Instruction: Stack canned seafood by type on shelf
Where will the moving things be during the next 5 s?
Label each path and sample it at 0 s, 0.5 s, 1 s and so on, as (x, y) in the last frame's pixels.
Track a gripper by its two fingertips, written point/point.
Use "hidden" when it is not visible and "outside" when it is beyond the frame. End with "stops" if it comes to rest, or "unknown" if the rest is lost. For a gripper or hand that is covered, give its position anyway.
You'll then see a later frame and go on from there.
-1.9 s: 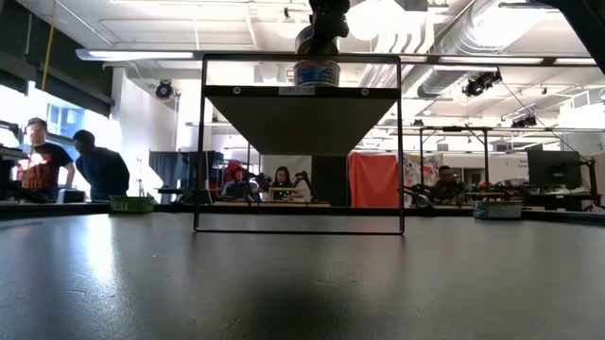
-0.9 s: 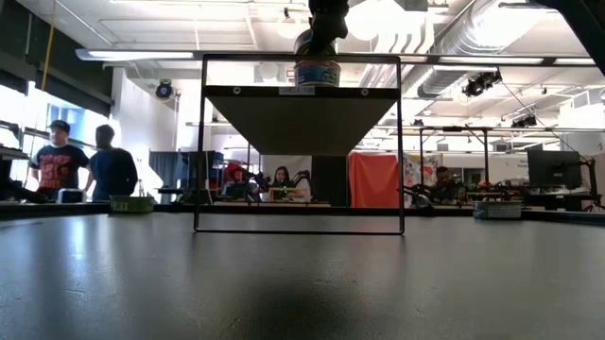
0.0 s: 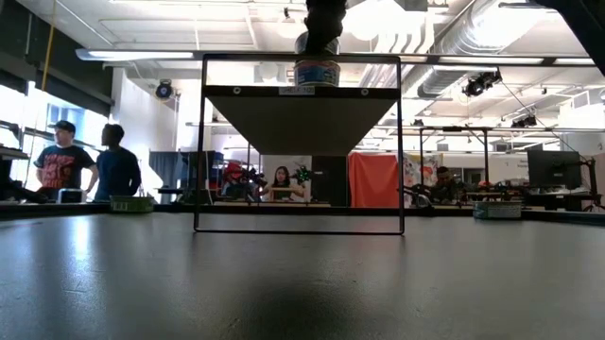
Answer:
red tuna can: hidden hidden hidden hidden hidden hidden hidden hidden (188, 240) (279, 238) (298, 238)
left gripper: outside outside outside outside outside outside outside outside (130, 162)/(183, 160) (170, 88)/(168, 83) (246, 126)/(236, 124)
right gripper: (311, 54)/(320, 37) outside outside outside (397, 64)/(406, 59) outside outside outside outside (509, 155)/(516, 149) (488, 212)/(496, 208)

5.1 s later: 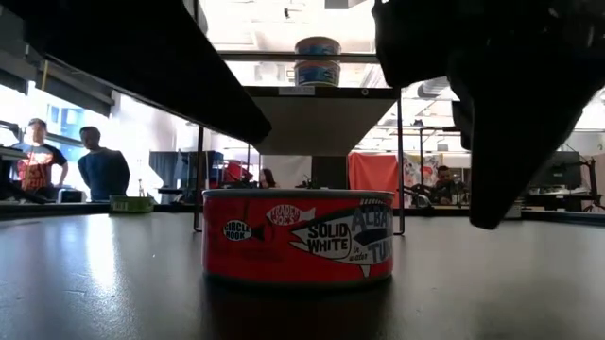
red tuna can: (298, 238) (298, 238) (269, 205) (240, 171) (237, 167) (240, 169) (242, 172) (244, 172) (245, 172) (242, 173) (242, 143)
left gripper: (263, 139)/(253, 138) (248, 164)/(238, 161) (223, 169)/(214, 164) (199, 174)/(189, 167) (203, 178)/(193, 172) (214, 182)/(204, 177) (225, 186)/(215, 182) (159, 122)/(149, 119) (91, 58)/(80, 55) outside outside
right gripper: (483, 227)/(492, 223) (423, 251)/(429, 246) (365, 177)/(372, 172) (307, 104)/(314, 98) (308, 74)/(315, 68) (324, 55)/(330, 50) (339, 36)/(345, 32) (315, 47)/(321, 44) (266, 63)/(293, 68) (178, 80)/(281, 110) (196, 121)/(270, 117)

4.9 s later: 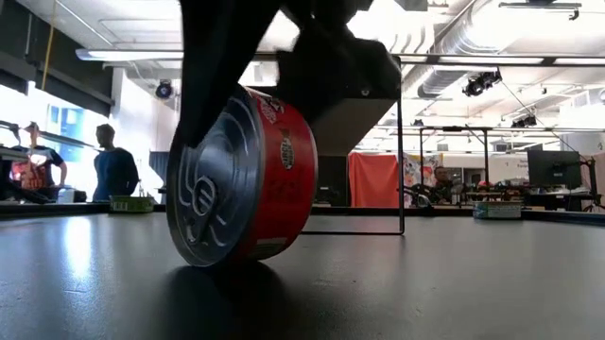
red tuna can: (242, 174) (240, 21) (308, 11) (318, 40) (296, 70) (285, 75) (281, 76) (279, 76) (279, 77) (280, 78) (279, 85)
left gripper: outside outside outside outside (286, 14)/(282, 11) outside outside (233, 3)/(229, 1) (233, 4)/(229, 1) stops
right gripper: (190, 145)/(272, 142) (217, 25)/(263, 17) (298, 10)/(325, 13) (313, 36)/(330, 46) (293, 63)/(307, 75) (285, 67)/(296, 82) (279, 68)/(290, 84) (276, 68)/(287, 85) (275, 69)/(287, 85) (275, 72)/(288, 85) (274, 75)/(301, 85)

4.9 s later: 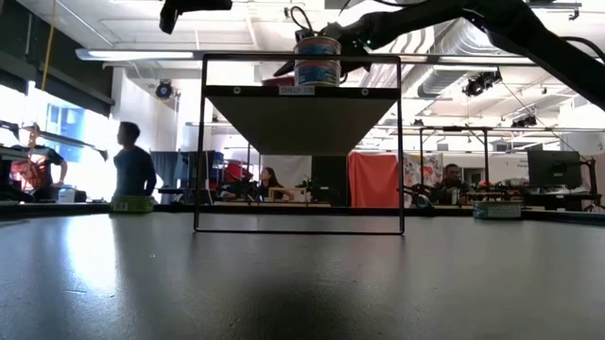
green tuna can: (497, 210) (497, 210) (497, 210) (497, 210) (497, 210) (497, 210) (497, 210) (497, 210) (495, 210) (473, 211) (456, 213)
left gripper: (232, 8)/(228, 5) (231, 10)/(227, 7) (229, 14)/(226, 10) (226, 15)/(223, 11) (222, 16)/(220, 12) (224, 28)/(221, 24) (227, 45)/(224, 41) (227, 48)/(224, 44) (227, 49)/(224, 45) (227, 49)/(224, 45) (229, 40)/(226, 37)
right gripper: (274, 76)/(301, 85) (273, 71)/(304, 83) (274, 73)/(306, 83) (303, 61)/(324, 75) (332, 48)/(343, 67) (389, 103)/(394, 114) (454, 184)/(460, 182) (481, 195)/(486, 193) (483, 201)/(488, 199) (465, 203)/(471, 201) (452, 204)/(459, 203)

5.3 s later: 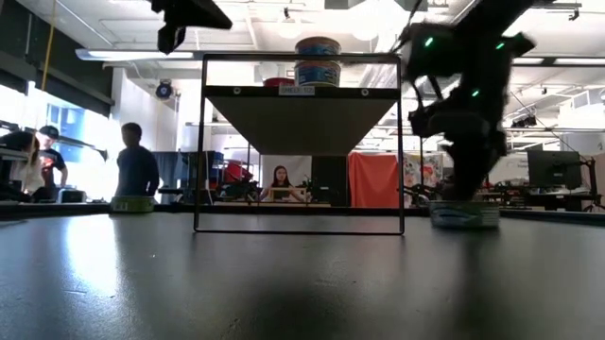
green tuna can: (464, 214) (550, 226) (539, 235) (444, 240) (439, 235) (426, 209) (414, 183) (344, 166) (326, 164) stops
left gripper: (231, 27)/(227, 24) outside outside outside (232, 69)/(222, 63) (264, 129)/(253, 121) (297, 189)/(284, 180) (291, 280)/(282, 274) (234, 270)/(227, 264) (168, 202)/(159, 196) outside
right gripper: (458, 203)/(466, 202) outside outside outside (548, 130)/(559, 134) (499, 103)/(512, 104) (450, 77)/(464, 74) (392, 45)/(402, 45) outside outside outside

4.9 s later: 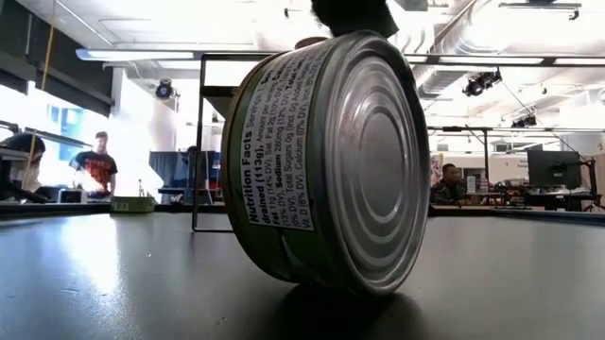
green tuna can: (326, 163) (325, 163) (288, 162) (248, 145) hidden (325, 68) (321, 70) (317, 73) (316, 74) hidden hidden
right gripper: outside (441, 139)/(350, 109) (393, 164)/(317, 137) (310, 128)/(269, 116) outside (336, 68)/(326, 55) (334, 78)/(327, 59) (332, 89)/(327, 62) (330, 89)/(324, 60) (344, 71)/(342, 48) (358, 53)/(360, 36)

